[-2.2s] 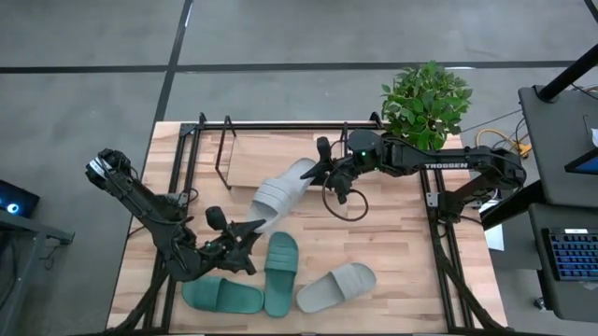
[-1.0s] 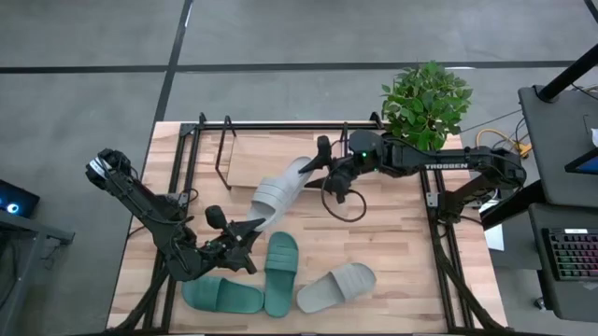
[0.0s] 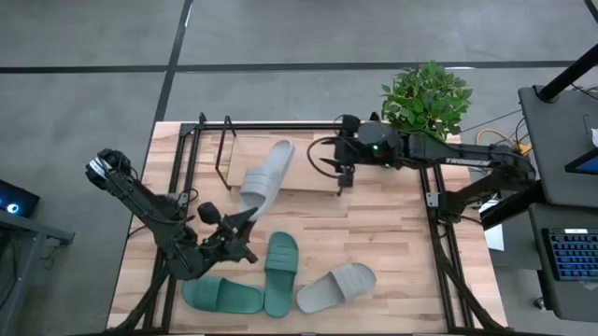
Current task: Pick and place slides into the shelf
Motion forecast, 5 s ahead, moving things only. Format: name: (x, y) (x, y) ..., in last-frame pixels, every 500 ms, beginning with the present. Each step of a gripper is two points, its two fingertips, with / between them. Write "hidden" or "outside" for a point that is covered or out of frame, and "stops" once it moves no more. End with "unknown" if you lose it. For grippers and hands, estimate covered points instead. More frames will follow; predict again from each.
grey slide sandal: (266, 180) (260, 167) (262, 159) (263, 162) (263, 166) (253, 164) (249, 161) (244, 161) (245, 163) (246, 165) (243, 168)
robot's left gripper: (258, 209)/(258, 209) (258, 194)/(259, 194) (269, 185)/(269, 186) (268, 186)/(269, 187) (268, 189)/(269, 190) (259, 185)/(260, 186) (257, 185)/(257, 185) (252, 183)/(252, 183) (253, 186)/(254, 188) (253, 190)/(253, 192) (245, 193)/(246, 196)
robot's right gripper: (320, 159)/(321, 146) (335, 171)/(337, 159) (342, 184)/(342, 170) stops

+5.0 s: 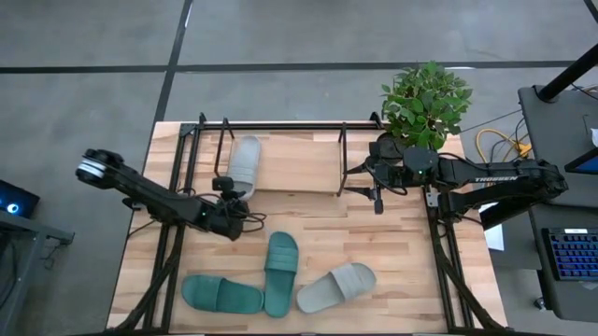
robot's left gripper: (245, 193)/(246, 196) (244, 193)/(245, 204) (243, 196)/(244, 210) (252, 189)/(257, 205) (258, 212)/(255, 225) (238, 260)/(229, 268) (246, 250)/(239, 258) (233, 234)/(230, 240) (217, 222)/(217, 223) stops
robot's right gripper: (343, 188)/(343, 175) (343, 188)/(342, 175) (343, 188)/(343, 175) (343, 188)/(343, 175) (344, 189)/(343, 176) (344, 189)/(343, 176) (348, 193)/(347, 180) (370, 233)/(366, 222) (390, 258)/(386, 248) (378, 247)/(381, 240) (367, 246)/(371, 242)

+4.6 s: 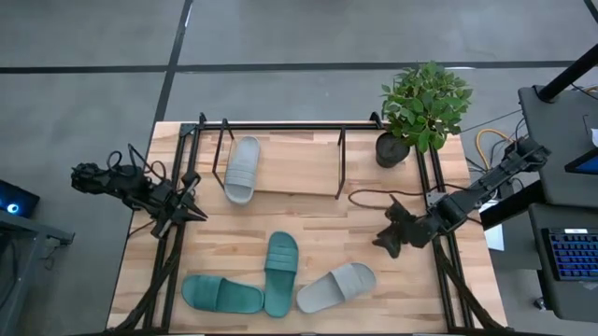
grey slide sandal: (336, 287) (336, 287) (336, 287) (336, 287) (336, 287) (336, 287) (334, 287) (333, 287) (333, 252) (332, 233) (337, 214)
robot's left gripper: (212, 221)/(212, 222) (214, 223)/(213, 224) (213, 223)/(212, 224) (213, 223)/(213, 224) (214, 223)/(213, 224) (215, 224)/(214, 225) (215, 224)/(215, 225) (216, 224)/(215, 225) (216, 223)/(215, 224) (232, 207)/(229, 222) (252, 183)/(257, 196)
robot's right gripper: (373, 243)/(377, 236) (367, 247)/(370, 243) (367, 264)/(371, 261) (357, 279)/(362, 275) (352, 284)/(357, 280) (350, 288)/(354, 283) (350, 283)/(351, 281) (349, 282)/(349, 282) (351, 253)/(351, 253) (355, 235)/(355, 235) (359, 221)/(359, 221)

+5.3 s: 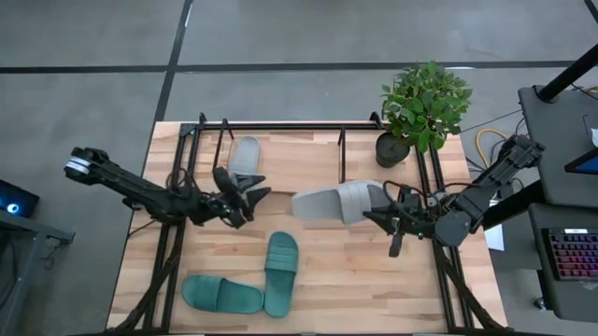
grey slide sandal: (341, 203) (347, 194) (347, 193) (348, 191) (349, 189) (348, 188) (347, 188) (346, 191) (345, 191) (342, 174) (334, 160)
robot's left gripper: (266, 178)/(270, 187) (283, 185)/(285, 187) (296, 193)/(296, 192) (295, 190)/(295, 189) (301, 198)/(300, 195) (306, 196)/(304, 193) (305, 186)/(303, 185) (309, 186)/(307, 184) (316, 191)/(316, 191) (321, 187)/(321, 187) (304, 168)/(304, 169)
robot's right gripper: (364, 212)/(364, 212) (369, 204)/(369, 204) (369, 203)/(369, 203) (371, 200)/(371, 200) (370, 198)/(370, 198) (367, 201)/(367, 201) (368, 201)/(368, 201) (367, 204)/(367, 204) (367, 201)/(367, 201) (370, 199)/(370, 197) (386, 193)/(386, 189)

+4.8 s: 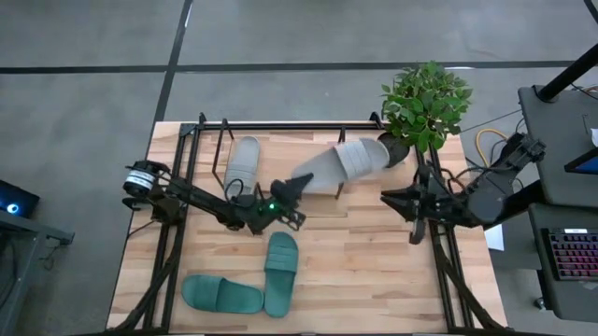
grey slide sandal: (340, 164) (325, 154) (313, 197) (318, 204) (323, 211) (326, 216) (326, 219) (326, 219) (324, 212) (329, 190) (330, 184)
robot's left gripper: (312, 175)/(312, 176) (296, 167)/(296, 169) (280, 199)/(280, 201) (283, 208)/(283, 210) (290, 212)/(290, 215) (293, 212)/(293, 215) (293, 211)/(293, 214) (293, 210)/(293, 213) (293, 205)/(293, 212) (281, 172)/(286, 190) (281, 173)/(285, 188)
robot's right gripper: (379, 195)/(380, 192) (388, 189)/(390, 182) (378, 219)/(380, 199) (372, 228)/(374, 209) (370, 224)/(371, 205) (363, 222)/(363, 203) (359, 235)/(357, 227) (351, 228)/(351, 227) (351, 225)/(351, 224) (352, 208)/(353, 206) (345, 204)/(345, 203)

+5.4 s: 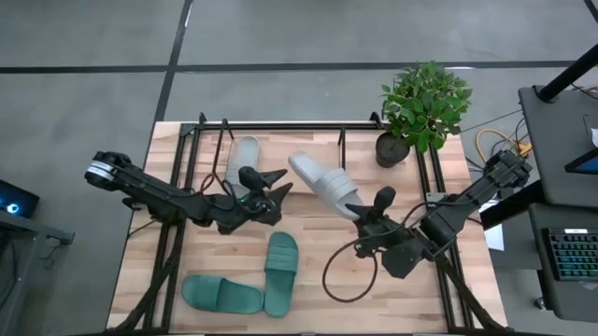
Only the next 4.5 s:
grey slide sandal: (327, 186) (327, 189) (327, 192) (327, 192) (321, 187) (311, 177) (304, 183) (300, 198) (297, 208) (297, 209)
robot's left gripper: (287, 170)/(291, 182) (300, 176)/(303, 186) (306, 176)/(306, 189) (306, 175)/(307, 188) (306, 179)/(306, 181) (299, 173)/(299, 175) (280, 181)/(280, 183) (282, 191)/(282, 193) stops
robot's right gripper: (345, 207)/(345, 206) (345, 210)/(346, 208) (345, 212)/(345, 211) (345, 212)/(345, 211) (344, 212)/(344, 211) (348, 216)/(349, 210) (363, 224)/(365, 214) (347, 245)/(348, 235) (334, 249)/(336, 238) (321, 240)/(323, 228)

